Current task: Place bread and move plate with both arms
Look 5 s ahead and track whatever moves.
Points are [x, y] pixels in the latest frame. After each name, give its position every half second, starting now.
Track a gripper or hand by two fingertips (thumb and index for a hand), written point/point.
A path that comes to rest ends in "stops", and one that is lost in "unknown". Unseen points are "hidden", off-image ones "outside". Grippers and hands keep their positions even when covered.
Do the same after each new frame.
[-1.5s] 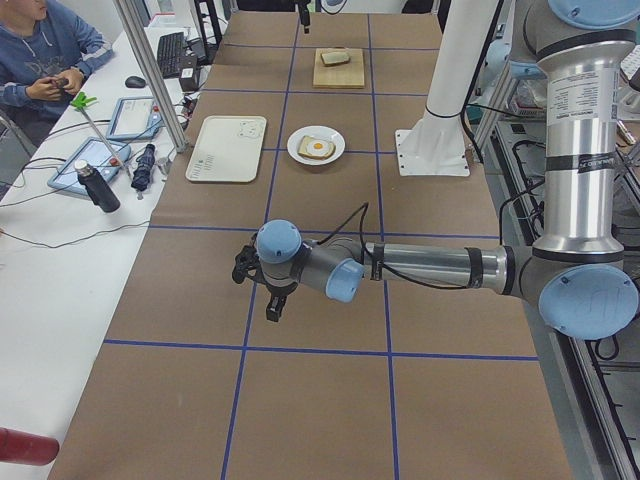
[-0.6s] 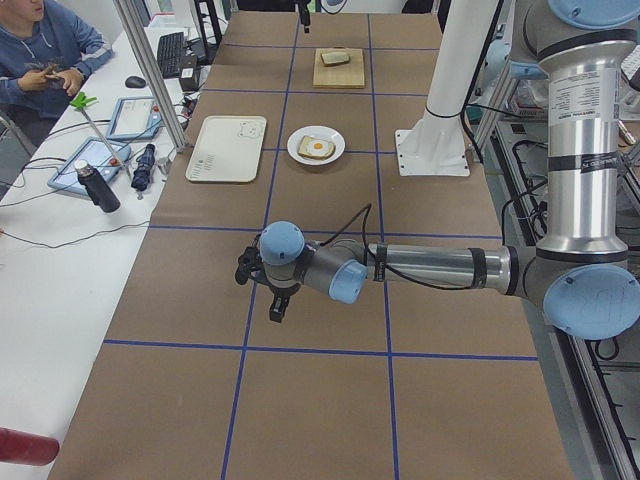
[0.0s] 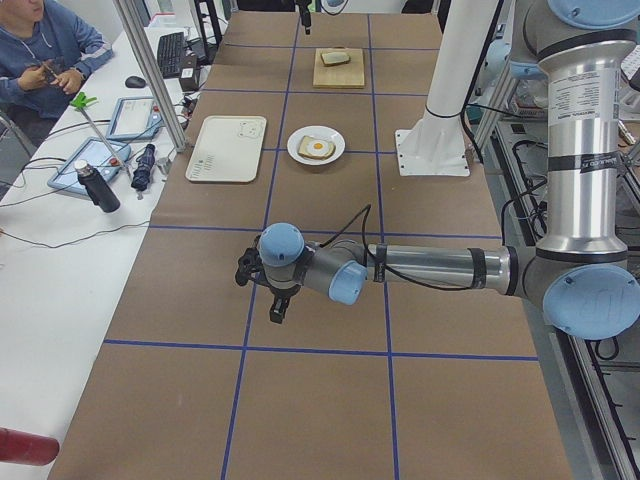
hand on the left: [44, 66]/[51, 68] [46, 72]/[53, 75] [47, 78]/[55, 83] [48, 80]/[56, 84] [46, 72]/[52, 76] [45, 73]/[52, 77] [45, 73]/[52, 79] [50, 78]/[56, 83] [51, 81]/[57, 84] stops
robot's right gripper: [308, 32]/[304, 24] [312, 37]/[308, 29] [321, 36]/[317, 27] [328, 38]/[325, 30] [326, 44]/[326, 38] [329, 51]/[328, 46] [331, 54]/[331, 51] stops

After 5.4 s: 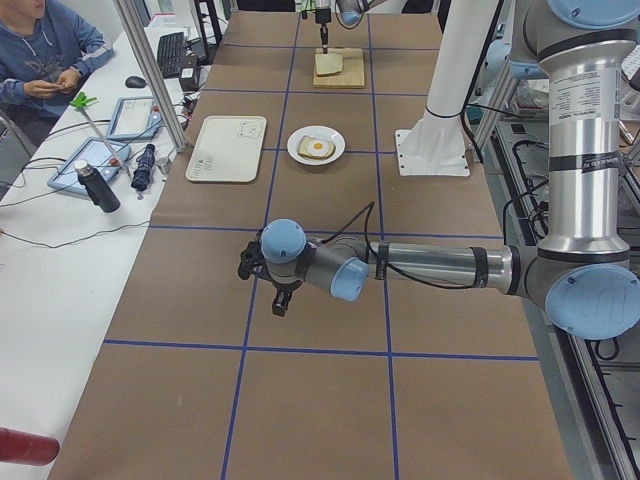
plain bread slice: [329, 64] [315, 62] [307, 82] [312, 116] [319, 140] [322, 143] [320, 142] [319, 142] [318, 143] [318, 143] hidden
robot's left gripper: [284, 307]/[295, 276] [284, 307]/[295, 276] [284, 307]/[295, 276] [284, 308]/[295, 276] [283, 306]/[295, 275] [283, 304]/[294, 273] [283, 303]/[294, 272] [282, 300]/[294, 269] [282, 300]/[294, 269] [283, 266]/[290, 234] [299, 197]/[299, 170]
robot's right gripper: [325, 51]/[325, 51] [310, 50]/[310, 50] [301, 67]/[301, 67] [306, 107]/[306, 107] [317, 128]/[317, 128] [319, 130]/[319, 130] [317, 129]/[317, 129] [314, 127]/[314, 127] [312, 128]/[315, 127] [309, 111]/[314, 110] [300, 67]/[303, 66]

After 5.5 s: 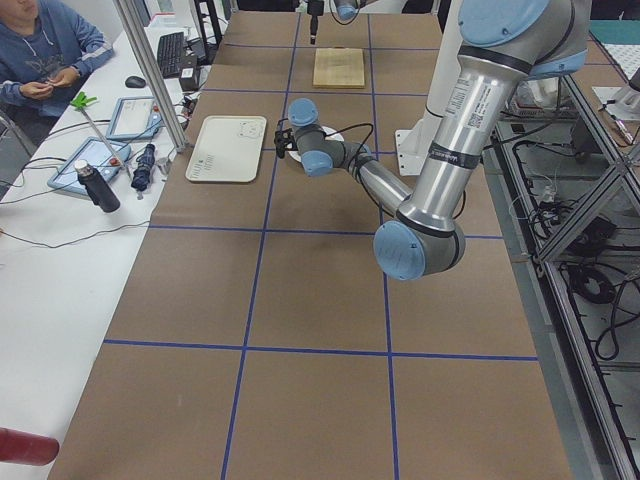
plain bread slice: hidden hidden [318, 143] [318, 143] [318, 143] [318, 143] [316, 140] [315, 137] [308, 131] [288, 119] [267, 115]
white plate with egg toast: [316, 145] [316, 145] [316, 145] [316, 145] [316, 145] [316, 145] [315, 142] [314, 139] [307, 134] [286, 123] [265, 120]
robot's left gripper: [313, 174]/[310, 151] [314, 175]/[310, 153] [316, 175]/[312, 155] [319, 168]/[315, 153] [321, 168]/[318, 156] [323, 168]/[320, 157] [324, 167]/[322, 158] [324, 157]/[323, 154] [320, 144]/[319, 143] [306, 131]/[306, 130] [277, 134]/[276, 133]
robot's right gripper: [312, 42]/[312, 40] [316, 33]/[313, 26] [314, 20]/[309, 12] stops

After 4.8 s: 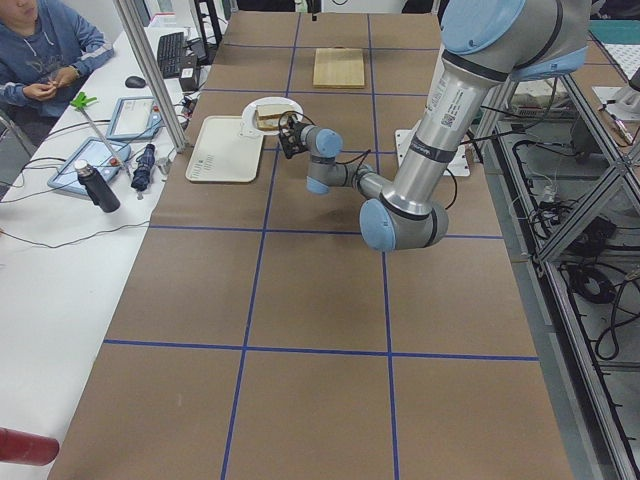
plain bread slice: [275, 111] [253, 123] [233, 134] stops
white plate with egg toast: [272, 116] [252, 128] [234, 140] stops
hand on the left: [50, 85]/[56, 88] [51, 86]/[58, 89] [51, 85]/[58, 89] [41, 65]/[47, 70] [31, 46]/[36, 51] [39, 59]/[45, 64] [50, 78]/[56, 81] [56, 89]/[63, 92] stops
hand on the right: [53, 79]/[53, 86] [54, 79]/[54, 87] [55, 79]/[55, 87] [57, 79]/[56, 87] [59, 78]/[58, 87] [60, 78]/[59, 88] stops
robot's left gripper: [288, 130]/[287, 129] [263, 140]/[263, 139] [255, 144]/[255, 143] [254, 146]/[253, 145] [256, 146]/[249, 135] [265, 153]/[253, 132] [253, 187]/[245, 161] [228, 261]/[232, 235] [238, 313]/[251, 285] [269, 307]/[279, 276] [285, 311]/[296, 279]

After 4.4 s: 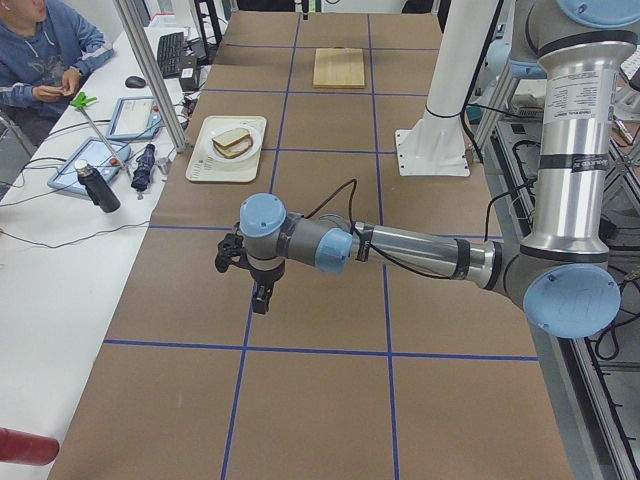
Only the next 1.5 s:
robot's left gripper: [264, 309]/[275, 277] [283, 309]/[294, 277] [290, 318]/[300, 286] [287, 316]/[297, 284]

